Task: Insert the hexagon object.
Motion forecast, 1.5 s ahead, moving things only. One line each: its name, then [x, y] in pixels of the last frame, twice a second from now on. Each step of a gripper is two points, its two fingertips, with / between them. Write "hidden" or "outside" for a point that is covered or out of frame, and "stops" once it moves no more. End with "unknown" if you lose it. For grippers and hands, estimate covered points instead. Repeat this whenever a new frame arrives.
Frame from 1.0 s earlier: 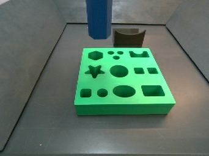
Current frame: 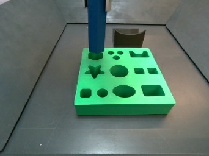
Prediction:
blue hexagonal peg: [97, 22] [96, 31] [95, 34] [95, 45]
robot gripper: [86, 7]/[108, 11] [86, 17]/[106, 21] [85, 21]/[105, 25] [85, 33]/[104, 36]

